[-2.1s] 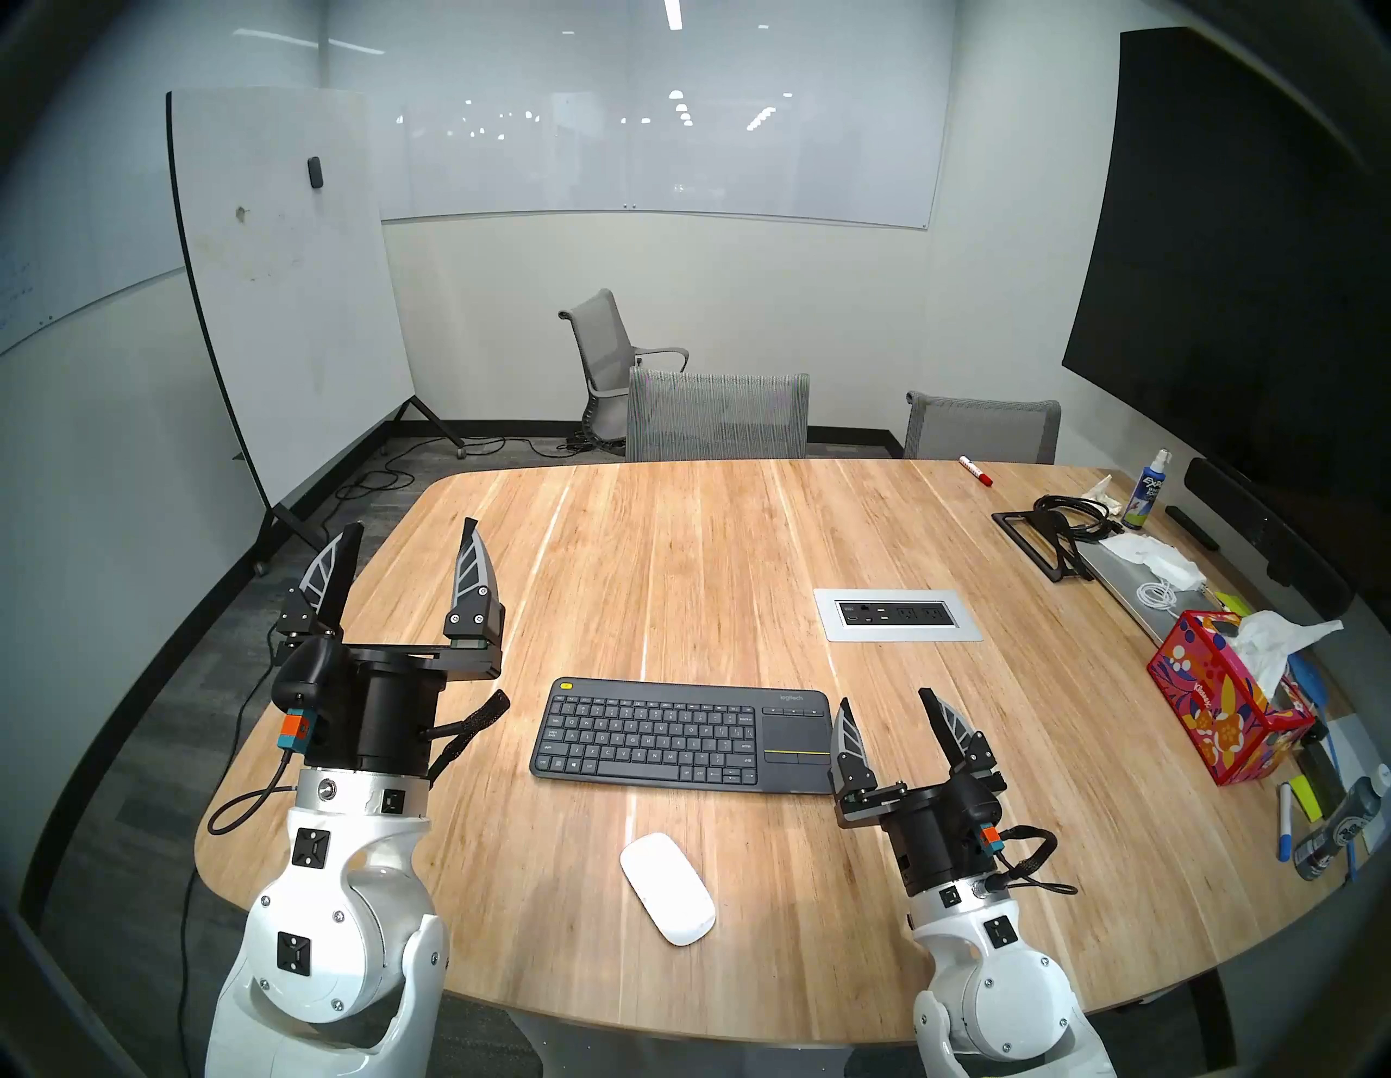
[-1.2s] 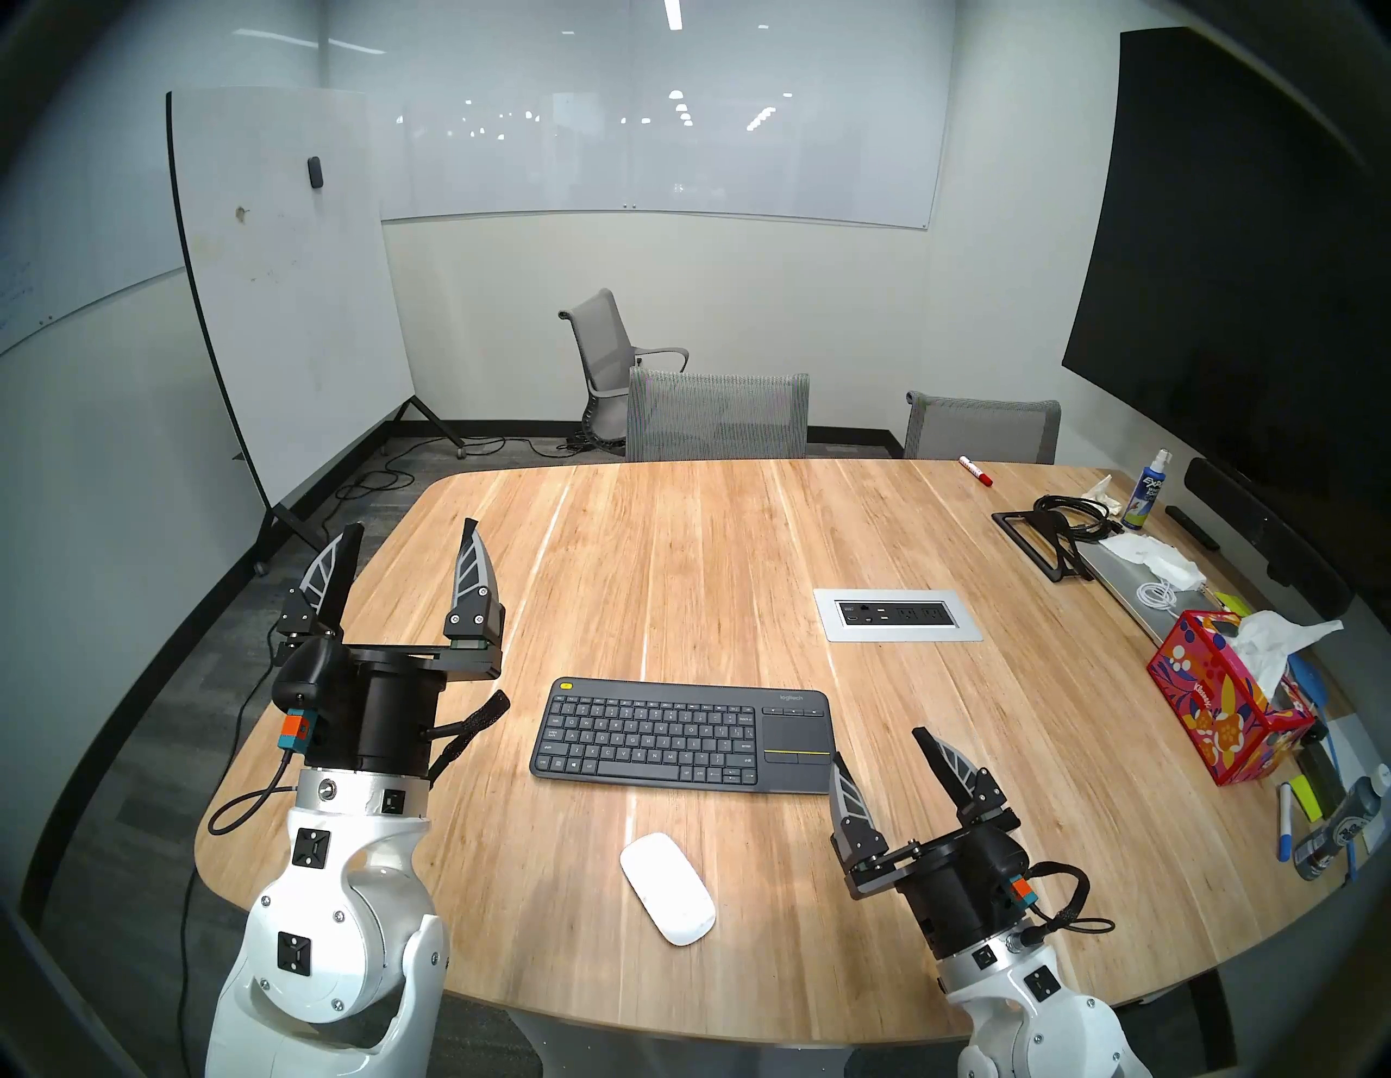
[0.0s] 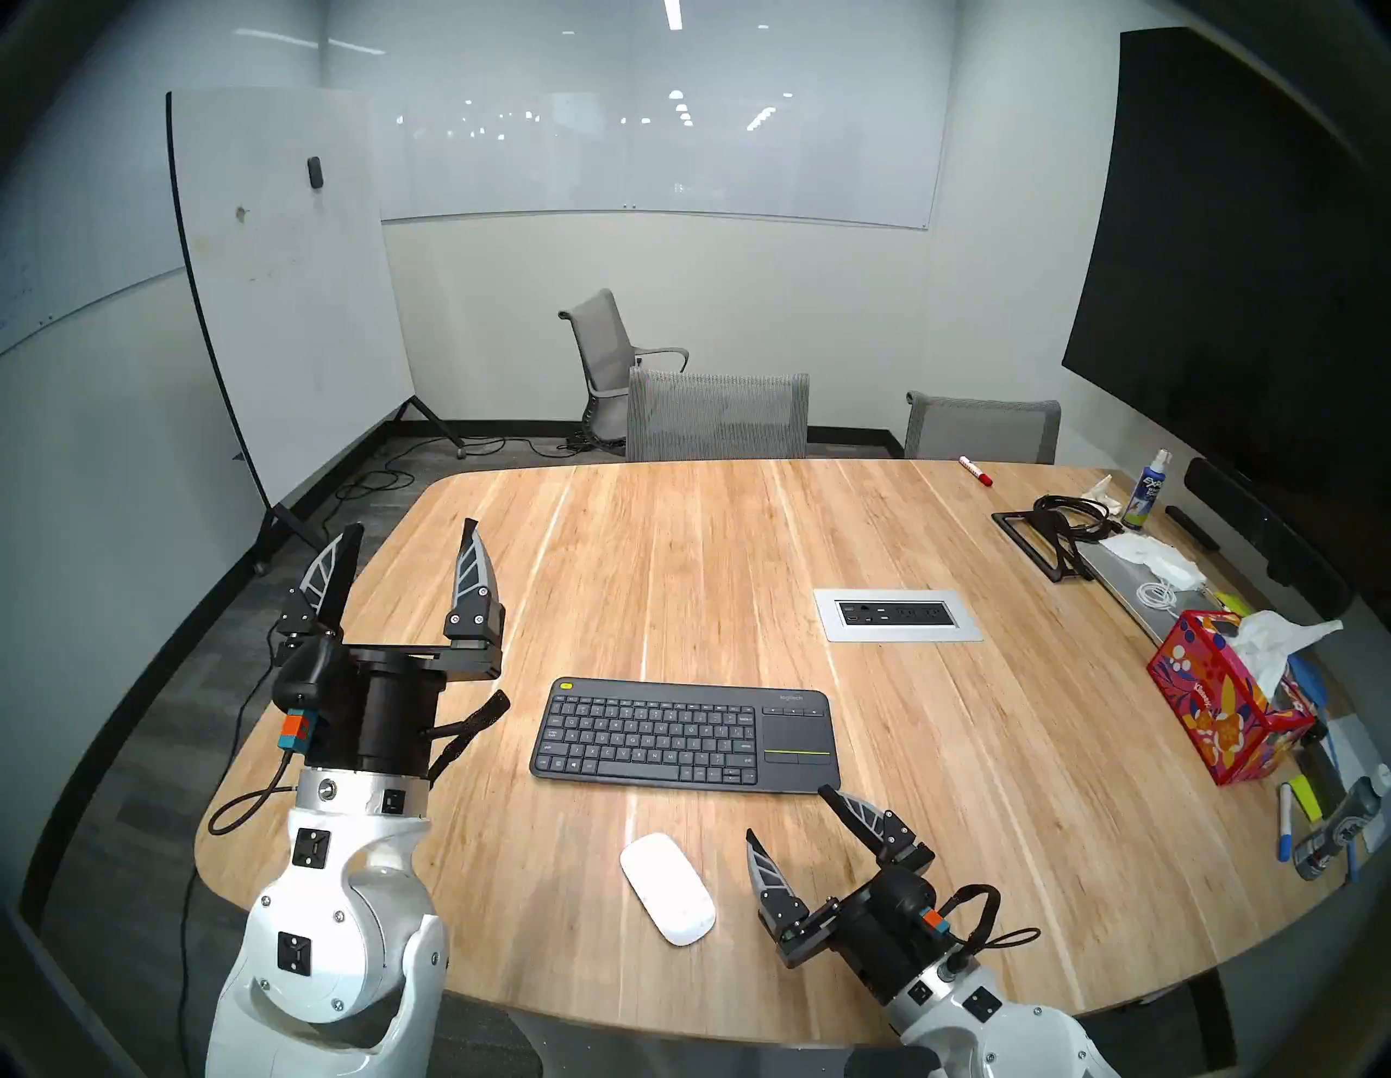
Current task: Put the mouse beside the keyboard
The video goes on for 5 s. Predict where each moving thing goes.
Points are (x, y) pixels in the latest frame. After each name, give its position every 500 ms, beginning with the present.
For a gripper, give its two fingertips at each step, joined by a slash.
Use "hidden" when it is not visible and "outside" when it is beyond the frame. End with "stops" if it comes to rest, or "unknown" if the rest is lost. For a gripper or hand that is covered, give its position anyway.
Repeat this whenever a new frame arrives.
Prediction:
robot's right gripper: (818, 790)/(751, 830) (781, 809)/(714, 854) (760, 817)/(693, 865) (745, 826)/(680, 875) (735, 835)/(672, 882) (720, 835)/(659, 882) (713, 839)/(654, 887) (706, 843)/(648, 893) stops

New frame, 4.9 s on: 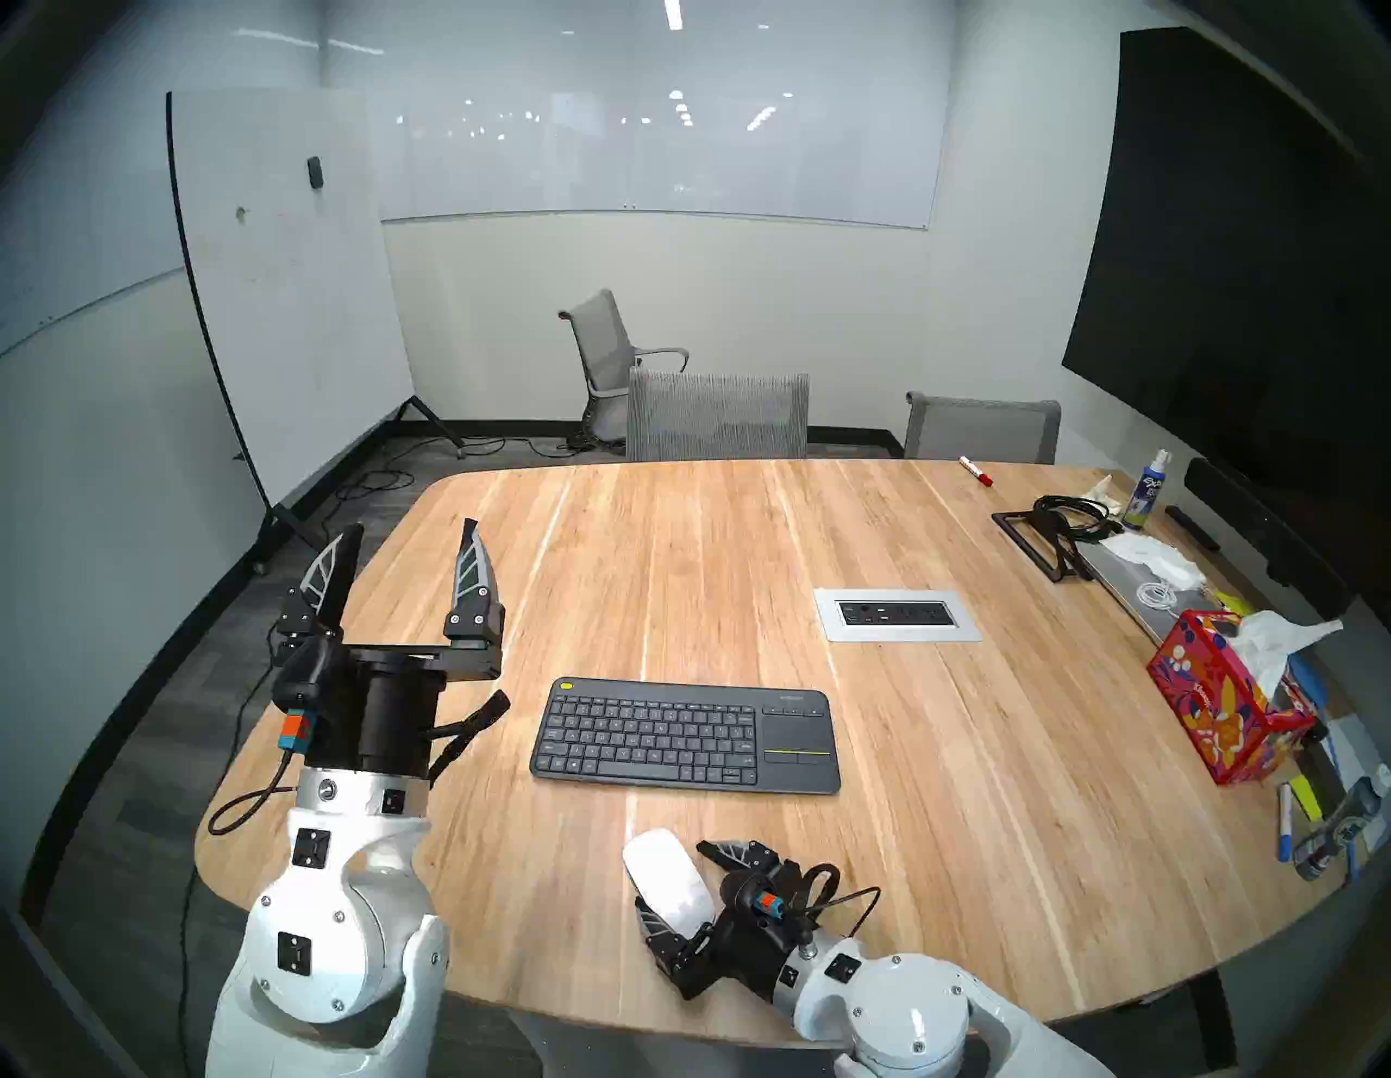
white computer mouse: (669, 885) (680, 872) (691, 856) (713, 832) (755, 810) (810, 805) (865, 799) (880, 796) (885, 793) stops
robot's right gripper: (697, 848)/(641, 899) (714, 839)/(658, 887) (703, 847)/(678, 868) (716, 829)/(690, 850) (768, 791)/(740, 809) (828, 785)/(799, 798) (879, 795)/(850, 805) (897, 794)/(869, 803) (893, 789)/(865, 796) (905, 787)/(877, 793) (906, 787)/(879, 792)

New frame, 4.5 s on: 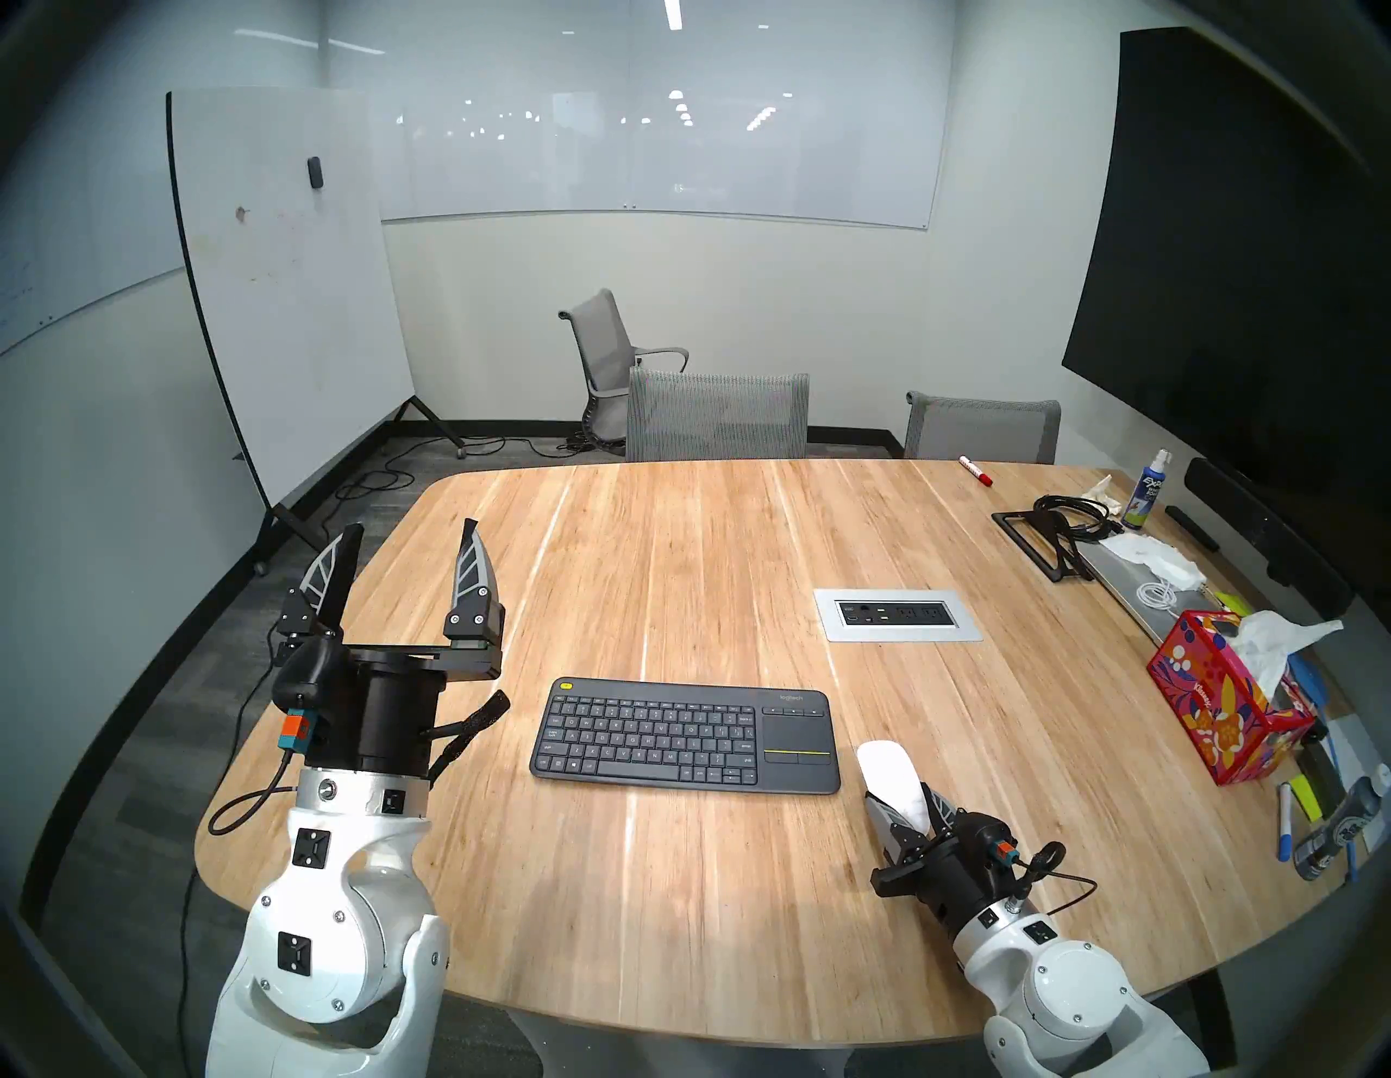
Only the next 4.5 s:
robot's right gripper: (905, 787)/(877, 793) (906, 787)/(879, 792) (900, 785)/(873, 789) (901, 780)/(875, 783) (903, 774)/(877, 776) (909, 774)/(878, 777) (928, 763)/(867, 769) (940, 727)/(874, 733) (940, 713)/(867, 721) (942, 698)/(863, 709)

